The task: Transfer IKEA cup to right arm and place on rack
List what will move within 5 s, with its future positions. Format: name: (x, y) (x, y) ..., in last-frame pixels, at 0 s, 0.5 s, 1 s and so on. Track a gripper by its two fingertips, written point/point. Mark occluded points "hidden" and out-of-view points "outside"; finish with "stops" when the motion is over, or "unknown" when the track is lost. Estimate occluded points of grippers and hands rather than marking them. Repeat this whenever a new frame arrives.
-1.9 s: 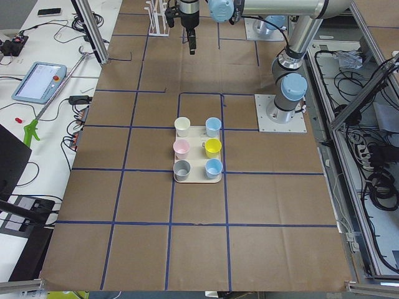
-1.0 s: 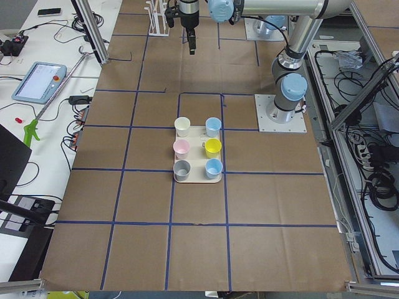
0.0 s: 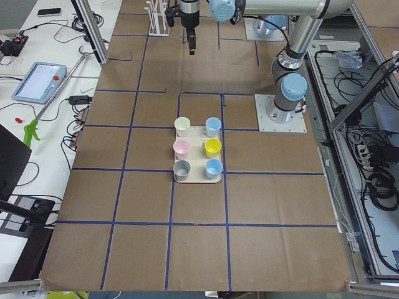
cream cup: (182, 126) (182, 126) (182, 126) (182, 126) (182, 126) (182, 126) (182, 126) (183, 127) (183, 128) (182, 121) (173, 93)
robot's left gripper: (192, 55)/(190, 42) (191, 65)/(189, 52) (194, 87)/(193, 72) (187, 97)/(186, 82) (180, 108)/(181, 94) (183, 121)/(184, 107) (185, 126)/(186, 112) (185, 126)/(185, 114) (185, 122)/(185, 121) (183, 115)/(183, 114) (174, 86)/(174, 86)

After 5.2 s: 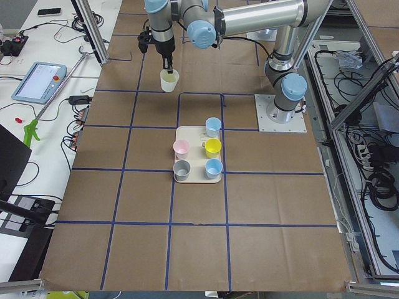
cream cup: (169, 80) (160, 54) (152, 27) (162, 22) (172, 18) (181, 14) stops
robot's left gripper: (171, 74)/(171, 73) (164, 48)/(164, 47) (157, 22)/(158, 21) (170, 15)/(170, 15) (185, 11)/(185, 11) (190, 11)/(190, 11) stops
robot's right gripper: outside outside outside outside outside/(179, 3) outside/(182, 4) (178, 2)/(187, 13) (180, 3)/(189, 14) (181, 6)/(190, 16) (179, 7)/(188, 18) (176, 7)/(185, 18)

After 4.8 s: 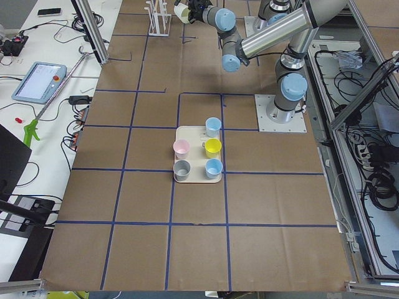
cream cup: (181, 13) (181, 13) (181, 13) (181, 12) (172, 8) (164, 4) (158, 1) hidden hidden hidden hidden
robot's left gripper: (190, 9)/(191, 9) (190, 9)/(191, 9) (190, 9)/(191, 9) (189, 10)/(191, 7) (185, 16)/(193, 4) (183, 24)/(191, 7) (181, 40)/(183, 21) (184, 51)/(179, 34) (191, 51)/(189, 38) (192, 51)/(191, 39) (192, 52)/(192, 40)
robot's right gripper: (177, 7)/(186, 18) (175, 7)/(184, 18) (176, 10)/(182, 18) (176, 10)/(183, 18) (175, 9)/(181, 17) (162, 1)/(168, 9) outside outside outside outside outside

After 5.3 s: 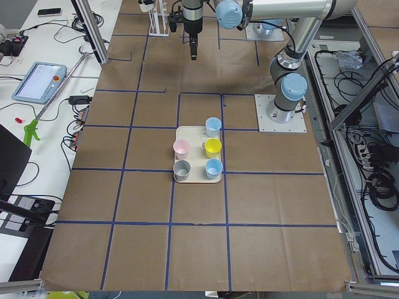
cream cup: (147, 5) (147, 9) (148, 13) stops
light blue cup: (213, 126) (213, 126) (213, 126) (213, 127) (213, 127) (213, 128) (213, 128) (205, 119) (195, 109) (180, 82) (165, 53)
robot's left gripper: (194, 60)/(194, 47) (210, 82)/(210, 68) (219, 98)/(218, 83) (212, 112)/(212, 98) (213, 123)/(213, 109) (216, 127)/(215, 113) (218, 128)/(218, 121) (209, 121)/(209, 120) (198, 104)/(198, 104) (178, 73)/(178, 72) (161, 39)/(161, 38)
robot's right gripper: (140, 3)/outside (141, 4)/outside outside outside outside outside outside/(178, 2) outside/(187, 3) outside stops

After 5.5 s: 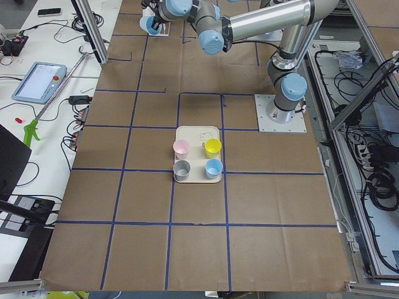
light blue cup: (150, 25) (162, 20) (172, 16) (175, 16) (176, 16) (177, 16) (177, 16) (177, 16) (177, 15) (177, 15) (173, 12)
robot's left gripper: (156, 20)/(157, 19) (169, 15)/(169, 14) (181, 13)/(181, 13) (184, 13)/(184, 13) (185, 13)/(185, 12) (185, 13)/(185, 12) (185, 12)/(185, 12) (185, 12)/(185, 12) (184, 12)/(185, 11) (181, 19)/(187, 6) (179, 26)/(186, 8)
robot's right gripper: outside/(188, 0) outside/(189, 3) outside/(189, 9) outside/(185, 13) (174, 4)/(182, 18) (171, 6)/(179, 21) (170, 8)/(178, 22) (170, 11)/(177, 22) stops

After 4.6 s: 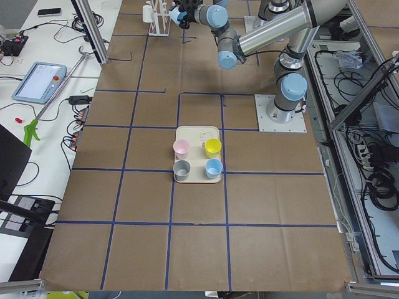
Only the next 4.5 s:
light blue cup: (177, 15) (172, 11) (168, 9) hidden hidden hidden hidden hidden hidden (150, 0)
robot's left gripper: (180, 21)/(188, 4) (180, 29)/(185, 10) (176, 45)/(176, 26) (177, 53)/(173, 38) (187, 53)/(186, 41) (194, 55)/(193, 42) stops
robot's right gripper: (171, 12)/(177, 22) (169, 11)/(175, 20) (161, 0)/(166, 10) outside outside outside outside outside outside outside

